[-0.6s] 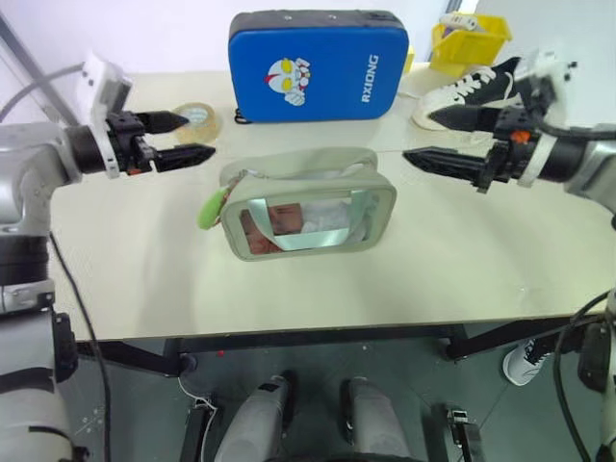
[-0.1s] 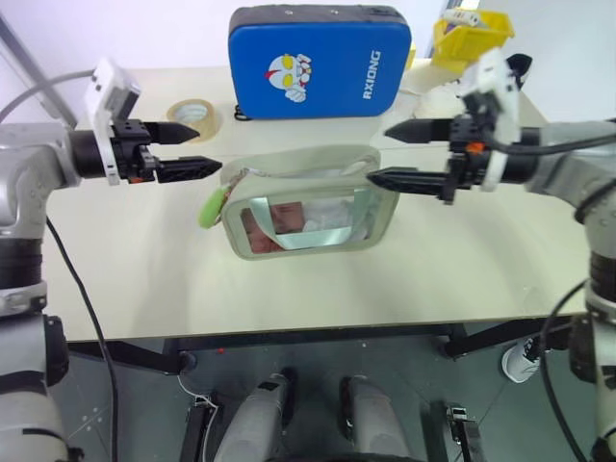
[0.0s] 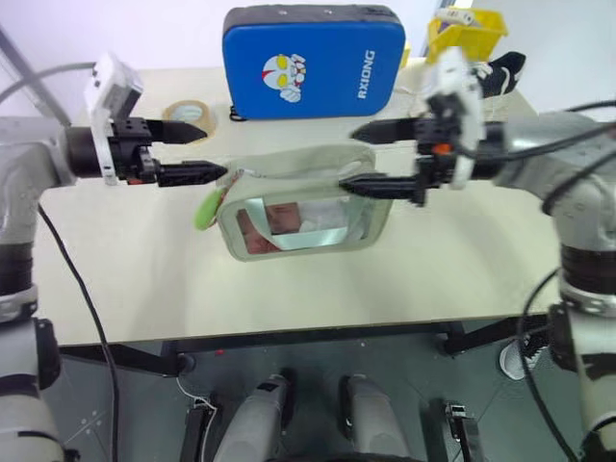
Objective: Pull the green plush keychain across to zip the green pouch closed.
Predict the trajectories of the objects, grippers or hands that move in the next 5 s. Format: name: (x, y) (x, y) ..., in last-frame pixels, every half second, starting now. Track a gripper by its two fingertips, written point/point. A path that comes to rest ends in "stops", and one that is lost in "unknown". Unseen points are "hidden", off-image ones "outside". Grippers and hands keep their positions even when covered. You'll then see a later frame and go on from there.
green pouch with clear window: (303, 203) (298, 193) (293, 184) (290, 176) (294, 180) (298, 184) (301, 187) (299, 188) (294, 187) (295, 179) (298, 168)
green plush keychain: (208, 209) hidden hidden hidden hidden hidden (256, 145) (260, 146) (265, 140) (269, 130) (283, 121)
left gripper: (208, 135)/(228, 170) (197, 132)/(221, 169) (185, 129)/(213, 167) (172, 126)/(203, 163) (184, 121)/(212, 158) (196, 116)/(222, 154) (208, 114)/(230, 152) (229, 114)/(245, 155) (251, 116)/(260, 146) (257, 126)/(260, 132) (266, 115)/(269, 120)
right gripper: (349, 135)/(338, 184) (340, 139)/(329, 184) (330, 142)/(321, 185) (322, 141)/(317, 186) (330, 160)/(325, 193) (338, 180)/(333, 200) (345, 195)/(340, 205) (343, 192)/(337, 203) (339, 187)/(333, 198) (340, 173)/(333, 184) (342, 152)/(334, 163)

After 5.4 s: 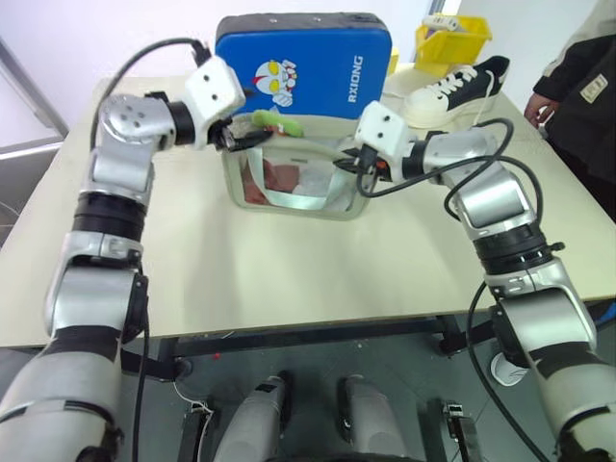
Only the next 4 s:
green pouch with clear window: (297, 167) (301, 166) (298, 167) (307, 171) (316, 175) (316, 174) (316, 174) (311, 181) (300, 185)
green plush keychain: (277, 123) (282, 120) (279, 124) (285, 130) (293, 134) (292, 132) (343, 108) (410, 151) hidden
left gripper: (254, 92)/(273, 133) (201, 113)/(218, 158) (234, 139)/(248, 165) (244, 154)/(251, 161) (252, 164)/(257, 168) (252, 163)/(257, 167) (252, 163)/(257, 167) (244, 169)/(248, 173) (238, 169)/(243, 173)
right gripper: (341, 151)/(332, 163) (343, 151)/(335, 163) (341, 153)/(333, 165) (340, 115)/(327, 143) (338, 66)/(320, 115) (282, 120)/(272, 146) (340, 105)/(336, 115) (407, 148)/(404, 157) (378, 184)/(375, 193)

